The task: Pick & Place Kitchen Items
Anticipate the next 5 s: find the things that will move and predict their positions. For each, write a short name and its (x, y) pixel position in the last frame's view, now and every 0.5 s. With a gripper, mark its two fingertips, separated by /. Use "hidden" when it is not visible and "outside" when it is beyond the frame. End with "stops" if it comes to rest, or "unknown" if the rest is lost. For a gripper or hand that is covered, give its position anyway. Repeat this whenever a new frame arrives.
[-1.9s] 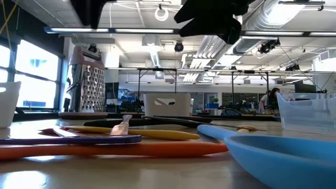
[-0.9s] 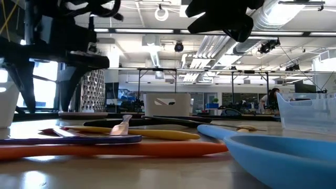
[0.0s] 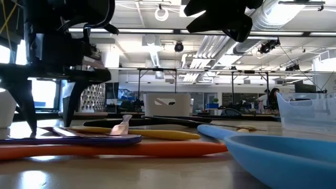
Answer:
red spatula: (71, 133) (78, 131) (85, 128) (92, 125) (67, 85) hidden hidden (18, 14) (15, 51) (13, 69) (11, 80)
patterned copper utensil: (122, 127) (123, 126) (125, 126) (126, 126) (113, 127) stops
robot's left gripper: (67, 125)/(36, 128) (60, 136)/(39, 138) (52, 137)/(43, 138) (45, 131)/(43, 131) (30, 81)/(27, 80) outside outside outside outside outside outside
robot's right gripper: (185, 14)/(187, 29) (184, 14)/(187, 28) (184, 14)/(187, 28) (184, 14)/(187, 28) (185, 14)/(187, 28) (185, 14)/(187, 28) (182, 20)/(183, 31) (180, 23)/(181, 34) (179, 19)/(181, 32) (176, 13)/(178, 27) (176, 12)/(178, 27)

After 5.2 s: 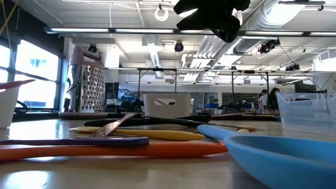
iridescent purple knife: (70, 141) (70, 141) (70, 141) (70, 141) (70, 141) (71, 141) (73, 141) (84, 141) (97, 141) (102, 141) (102, 141)
robot's right gripper: (175, 12)/(178, 26) outside outside outside outside outside outside outside/(153, 9) (174, 43)/(168, 57) (129, 132)/(131, 126) (148, 152)/(148, 142)

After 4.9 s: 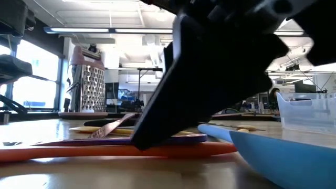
iridescent purple knife: (102, 141) (102, 141) (102, 140) (102, 140) (107, 141) (110, 139) (110, 135) (110, 129) (109, 113) (105, 103) (102, 97)
orange spatula: (116, 151) (116, 151) (114, 149) (114, 149) (119, 152) (123, 159) stops
robot's right gripper: (138, 142)/(140, 134) (152, 158)/(152, 151) (157, 161)/(156, 157) (159, 165)/(158, 161) (164, 154)/(163, 151) (160, 146)/(158, 143) (155, 140)/(154, 137) (151, 135)/(150, 132) (144, 127)/(145, 125) (140, 123)/(140, 120) (135, 116)/(136, 115)

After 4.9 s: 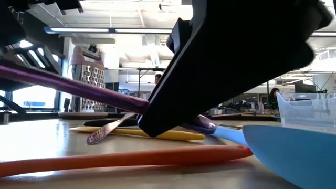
iridescent purple knife: (102, 96) (102, 103) (116, 56) (134, 29) hidden (171, 16) (168, 57) (162, 85) (162, 89) (163, 92) (163, 95)
robot's left gripper: outside outside outside outside outside outside (159, 64)/(159, 64) (149, 83)/(149, 83) (154, 87)/(154, 87) (153, 88)/(153, 88) (157, 86)/(157, 86)
robot's right gripper: (136, 119)/(137, 116) (132, 113)/(132, 113) (101, 77)/(112, 81) outside outside outside outside outside outside outside outside

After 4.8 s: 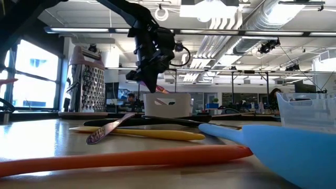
iridescent purple knife: (163, 92) (163, 99) (163, 102) stops
robot's left gripper: (155, 87)/(155, 87) (157, 87)/(157, 86) (160, 87)/(164, 84) (155, 46)/(158, 39) (127, 3)/outside outside outside outside outside outside outside
robot's right gripper: outside outside outside outside outside/(235, 3) outside outside (259, 77)/(266, 87) (265, 85)/(270, 94) (231, 104)/(254, 118) (210, 100)/(241, 117)

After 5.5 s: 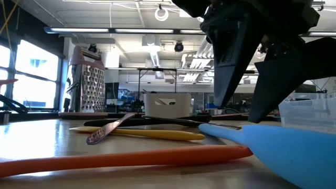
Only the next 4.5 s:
blue serving spoon: (281, 149) (281, 149) (281, 149) (281, 147) (282, 142) (283, 136) (281, 138) (278, 85) (275, 33) (293, 17)
robot's right gripper: (217, 106)/(247, 120) (212, 112)/(244, 126) (213, 139)/(246, 149) (225, 159)/(258, 165) (246, 170)/(257, 171) (258, 175)/(266, 176) (277, 175)/(284, 176) (278, 110)/(284, 114) (315, 8)/(319, 10) (298, 22)/(301, 23)

